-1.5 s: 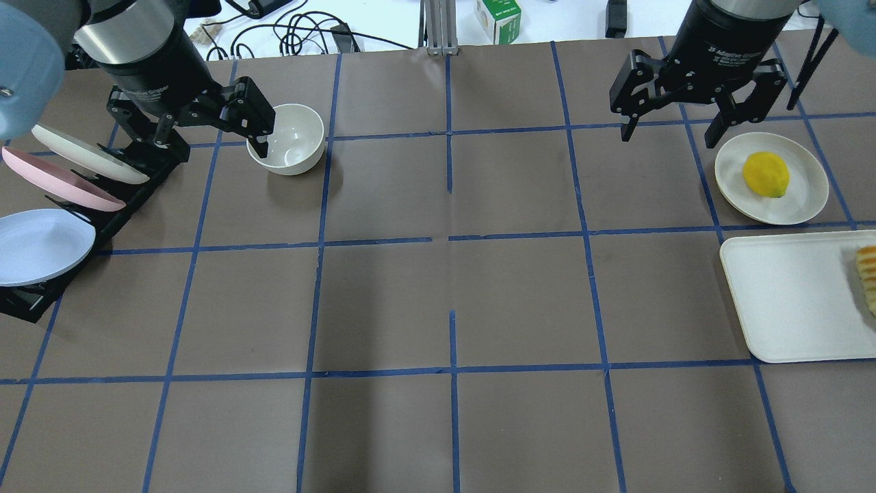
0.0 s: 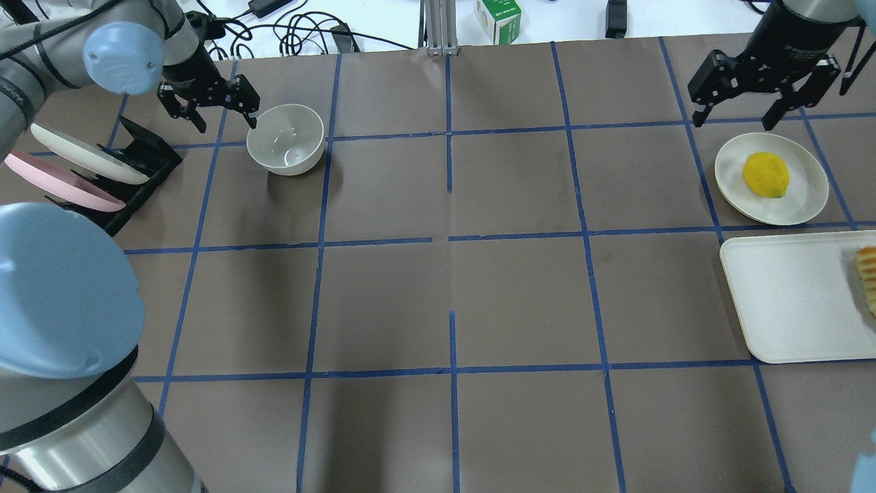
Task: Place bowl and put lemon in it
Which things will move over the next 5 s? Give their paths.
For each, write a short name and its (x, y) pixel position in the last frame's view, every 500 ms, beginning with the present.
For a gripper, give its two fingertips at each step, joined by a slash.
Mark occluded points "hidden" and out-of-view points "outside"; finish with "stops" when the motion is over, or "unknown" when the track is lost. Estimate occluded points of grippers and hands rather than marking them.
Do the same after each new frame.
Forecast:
white bowl: (286, 140) (286, 140) (286, 140) (285, 138) (342, 148) (421, 190) (441, 215) stops
yellow lemon: (766, 174) (766, 174) (766, 174) (766, 174) (766, 174) (782, 175) (772, 152) (747, 135) (643, 129) (555, 141) (483, 176)
robot's left gripper: (207, 129)/(252, 124) (238, 151)/(278, 144) (258, 154)/(266, 153) (256, 150)/(256, 150) (310, 161)/(310, 161) (391, 204)/(391, 204) (408, 229)/(408, 229) (379, 207)/(404, 201) (286, 164)/(343, 156) (222, 150)/(287, 148) (231, 153)/(298, 152)
robot's right gripper: (696, 122)/(761, 125) (735, 125)/(792, 122) (740, 142)/(791, 136) (745, 159)/(792, 153) (744, 172)/(787, 167) (762, 177)/(794, 173) (753, 151)/(790, 148) (700, 127)/(741, 128) (613, 127)/(654, 129) (512, 146)/(551, 151) (461, 175)/(496, 180)

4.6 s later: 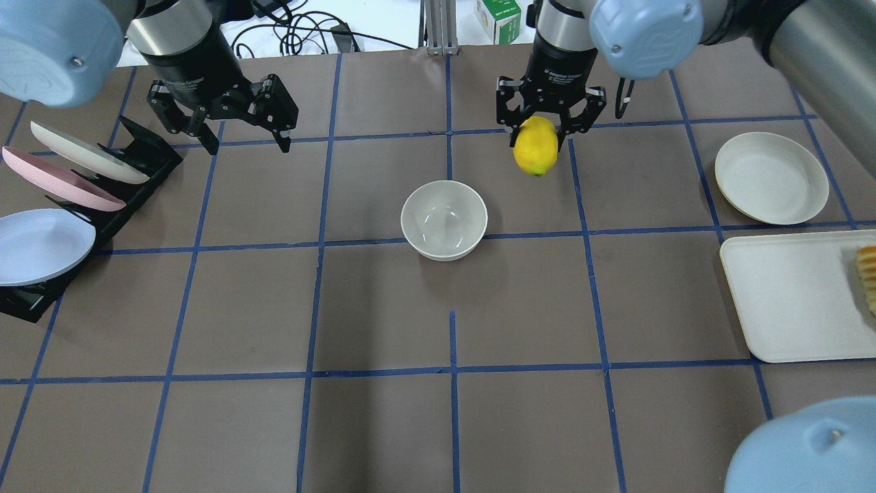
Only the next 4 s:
yellow lemon: (535, 145) (471, 185) (447, 208) (441, 219) (443, 222) stops
robot's left gripper: (231, 153)/(297, 148) (220, 151)/(287, 150) (210, 152)/(276, 148) stops
robot's right gripper: (493, 154)/(531, 159) (453, 180)/(488, 185) (427, 203)/(460, 207) (426, 217)/(458, 220) (427, 218)/(462, 222) (443, 196)/(495, 201) (545, 153)/(609, 162) (610, 166)/(687, 171) (618, 173)/(696, 172)

